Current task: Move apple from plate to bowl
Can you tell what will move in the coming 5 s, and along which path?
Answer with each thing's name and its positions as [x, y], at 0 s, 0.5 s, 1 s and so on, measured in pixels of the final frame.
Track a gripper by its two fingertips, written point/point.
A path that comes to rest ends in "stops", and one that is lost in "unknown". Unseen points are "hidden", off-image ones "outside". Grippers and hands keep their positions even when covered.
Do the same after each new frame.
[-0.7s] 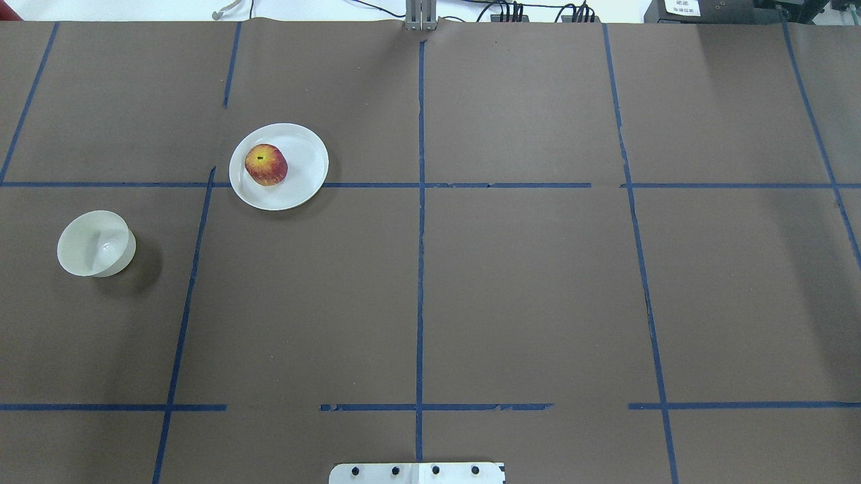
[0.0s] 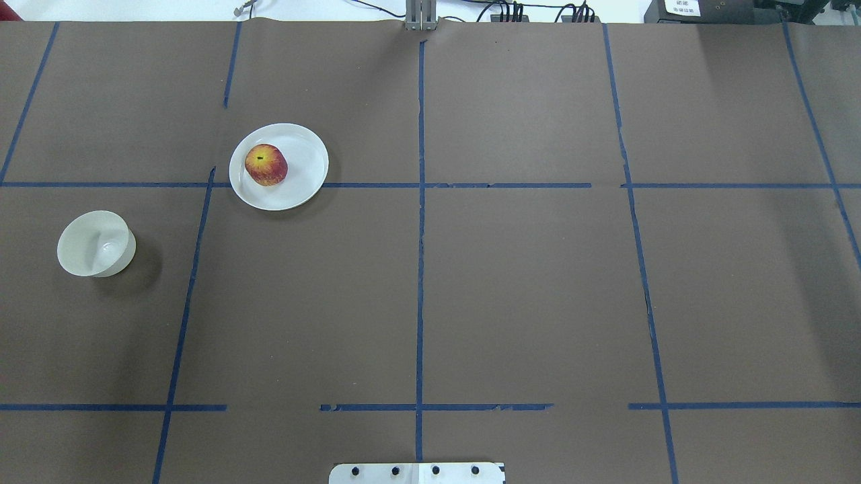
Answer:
red-yellow apple: [266, 164] [266, 164] [266, 164] [266, 164] [266, 164] [266, 164] [266, 164] [267, 164] [265, 160] [225, 147] [166, 169]
robot's left gripper: outside outside [65, 134]/[119, 139] [188, 148]/[240, 148] [225, 156]/[274, 154] [235, 163]/[282, 161] [239, 167]/[285, 165] [244, 171]/[290, 168] [252, 170]/[285, 168] [214, 145]/[251, 145] [138, 178]/[178, 181]

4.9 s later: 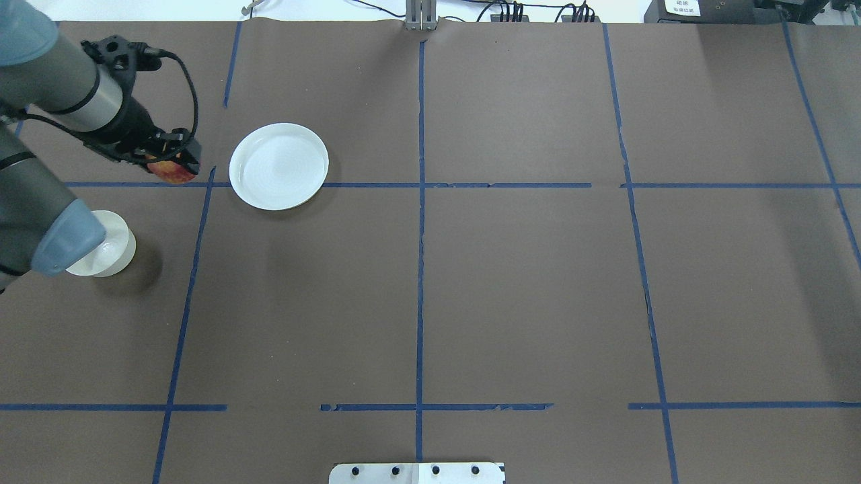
red-yellow apple: [172, 163] [146, 189] [120, 215] [95, 242] [97, 247] stops
robot's left gripper: [158, 167]/[198, 169] [78, 215]/[117, 218] [58, 236]/[97, 239] [70, 249]/[107, 252] [75, 254]/[111, 257] [70, 254]/[111, 257] [65, 244]/[114, 250] [42, 191]/[96, 201] outside outside outside

